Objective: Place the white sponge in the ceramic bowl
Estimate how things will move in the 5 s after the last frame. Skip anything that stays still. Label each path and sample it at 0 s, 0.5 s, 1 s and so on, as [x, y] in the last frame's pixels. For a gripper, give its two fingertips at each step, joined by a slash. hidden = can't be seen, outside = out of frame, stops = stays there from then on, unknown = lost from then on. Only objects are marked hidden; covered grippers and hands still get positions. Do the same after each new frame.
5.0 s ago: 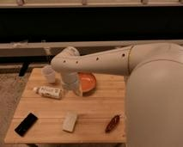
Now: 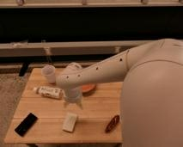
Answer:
robot's right gripper: [65, 106]/[83, 106] [66, 108]/[83, 109] [65, 109]/[82, 111] [65, 110]/[82, 113] [66, 112]/[82, 115] [68, 112]/[84, 116] [71, 111]/[87, 115] [72, 111]/[87, 116] [72, 112]/[87, 117] stops

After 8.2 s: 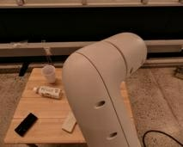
robot's right gripper: [76, 111]/[90, 118] [73, 113]/[87, 118] [68, 114]/[82, 117] [64, 114]/[79, 117] [58, 119]/[74, 121] [57, 122]/[74, 122] [68, 121]/[80, 122] [73, 118]/[84, 120] [69, 118]/[89, 120] [69, 118]/[92, 121] [71, 118]/[94, 122]

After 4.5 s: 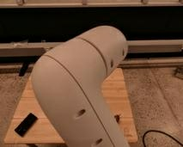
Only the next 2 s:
robot's right gripper: [69, 118]/[92, 121] [71, 118]/[94, 122] [71, 121]/[85, 121] [76, 120]/[79, 120] [75, 116]/[76, 116]

